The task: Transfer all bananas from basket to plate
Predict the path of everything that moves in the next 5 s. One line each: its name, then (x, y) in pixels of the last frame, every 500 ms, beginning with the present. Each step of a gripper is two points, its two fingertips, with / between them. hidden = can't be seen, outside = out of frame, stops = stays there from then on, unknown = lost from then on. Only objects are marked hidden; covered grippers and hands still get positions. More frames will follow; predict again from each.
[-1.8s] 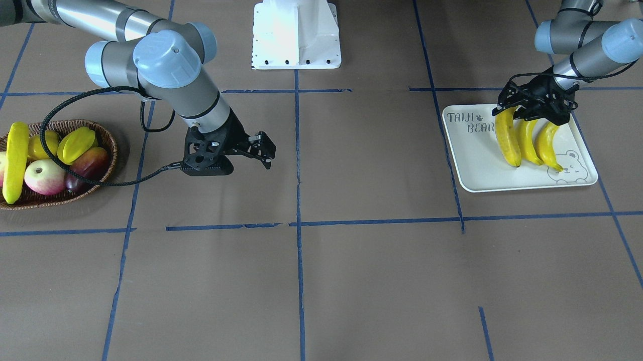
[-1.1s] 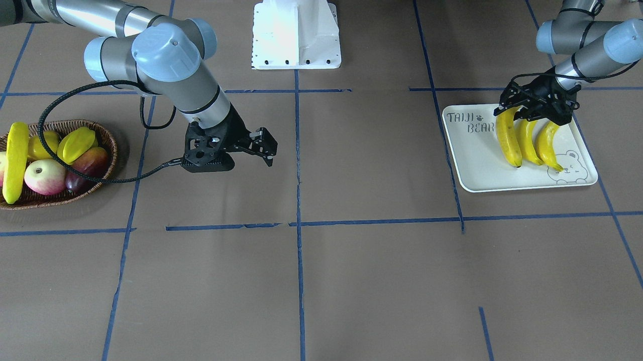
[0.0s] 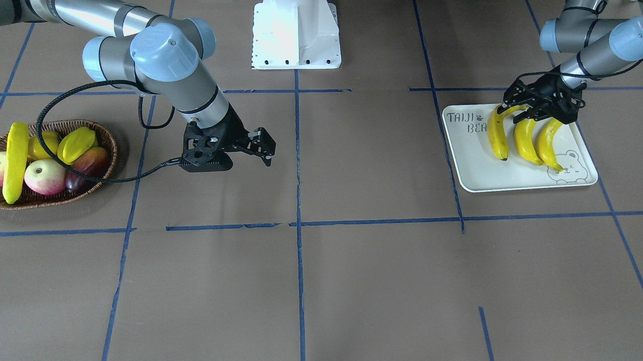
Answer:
robot's left gripper: (513, 121)/(499, 112) (525, 126)/(503, 112) (534, 133)/(506, 120) (556, 138)/(520, 129) (548, 135)/(509, 132) (534, 135)/(495, 131) (530, 135)/(491, 131) (529, 136)/(490, 131) (529, 136)/(490, 131) (525, 144)/(487, 139) (525, 153)/(487, 148)
robot's right gripper: (269, 164)/(232, 166) (269, 163)/(232, 165) (243, 169)/(203, 170) (193, 159)/(147, 165) (146, 152)/(100, 162) (86, 150)/(39, 163) (71, 149)/(24, 162) (77, 152)/(30, 164) (64, 156)/(17, 171) (57, 164)/(10, 178) (35, 170)/outside

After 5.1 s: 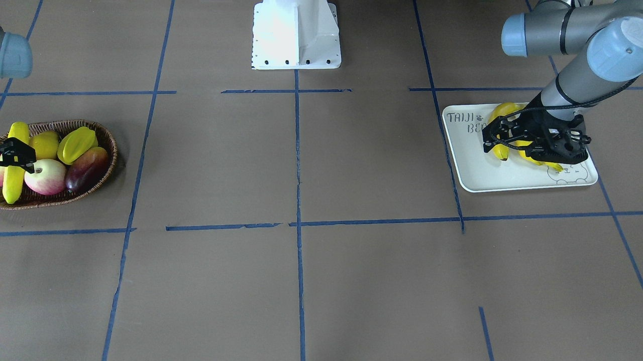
bright yellow banana: (16, 162) (16, 162) (16, 162) (16, 163) (18, 165) (19, 167) (19, 167) (41, 171) (86, 179) (131, 187) (191, 187)
robot's left gripper: (525, 153)/(487, 149) (525, 152)/(487, 148) (525, 152)/(487, 148) (525, 152)/(487, 147) (525, 152)/(487, 147) (526, 152)/(488, 148) (526, 152)/(488, 148) (525, 152)/(487, 147) (524, 151)/(486, 147) (516, 149)/(478, 145) (483, 152)/(447, 140)
robot's right gripper: (32, 169)/outside (36, 166)/outside (36, 159)/outside (36, 154)/outside (29, 157)/(6, 162) (28, 156)/(8, 161) (28, 149)/(7, 153) (46, 160)/(24, 162) (104, 181)/(84, 180) (155, 186)/(140, 185) (218, 187)/(205, 187)

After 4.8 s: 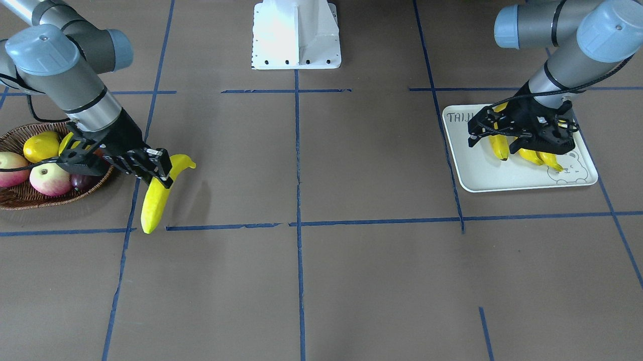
bright yellow banana: (160, 192) (246, 179) (273, 166) (292, 153) (311, 140) (321, 131) (328, 123) (333, 118) (336, 115) stops
robot's left gripper: (495, 152)/(458, 142) (461, 149)/(427, 134) (432, 138)/(401, 115) (404, 119)/(378, 93) (385, 106)/(361, 77) (371, 101)/(347, 71) (366, 101)/(343, 71) (361, 100)/(339, 70) (356, 98)/(336, 69) (350, 94)/(336, 75) (348, 92)/(337, 77)
robot's right gripper: (195, 188)/(181, 187) (257, 176)/(244, 176) (293, 152)/(281, 154) (309, 140)/(297, 142) (320, 134)/(309, 136) (333, 120)/(322, 123) (337, 115)/(327, 118) (339, 112)/(329, 116) (344, 107)/(333, 112) stops

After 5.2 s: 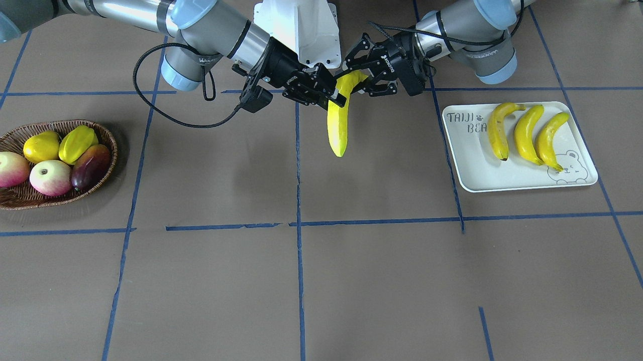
bright yellow banana: (341, 112) (345, 113) (350, 115) (376, 131) (407, 146) (439, 150) (470, 143) (494, 136) (487, 129) (494, 131) (495, 133)
robot's left gripper: (347, 91)/(337, 77) (347, 89)/(338, 77) (352, 94)/(343, 82) (378, 111)/(368, 101) (407, 129)/(397, 121) (457, 136)/(446, 129) (477, 131)/(466, 123) (492, 118)/(482, 110) (485, 112)/(475, 103) (501, 114)/(491, 106) (490, 118)/(479, 110)
robot's right gripper: (347, 105)/(336, 110) (349, 102)/(325, 112) (342, 114)/(316, 123) (324, 140)/(292, 146) (297, 149)/(261, 152) (258, 150)/(219, 151) (235, 152)/(194, 154) (230, 153)/(189, 156) stops

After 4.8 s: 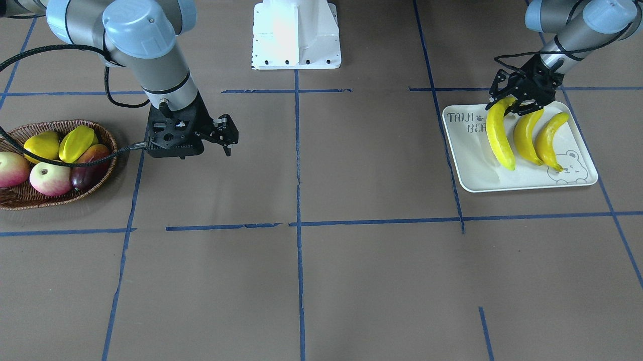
bright yellow banana: (498, 133) (489, 132) (480, 132) (475, 132) stops
robot's left gripper: (498, 117)/(488, 109) (484, 119)/(474, 110) (482, 116)/(472, 107) (478, 119)/(465, 106) (492, 124)/(468, 103) (537, 131)/(505, 118) (605, 135)/(567, 123) outside/(630, 120) outside outside outside
robot's right gripper: (228, 154)/(187, 157) (228, 154)/(186, 157) (228, 154)/(186, 157) (228, 154)/(187, 157) (227, 154)/(185, 157) (192, 158)/(149, 163) (85, 164)/(37, 176) outside outside stops

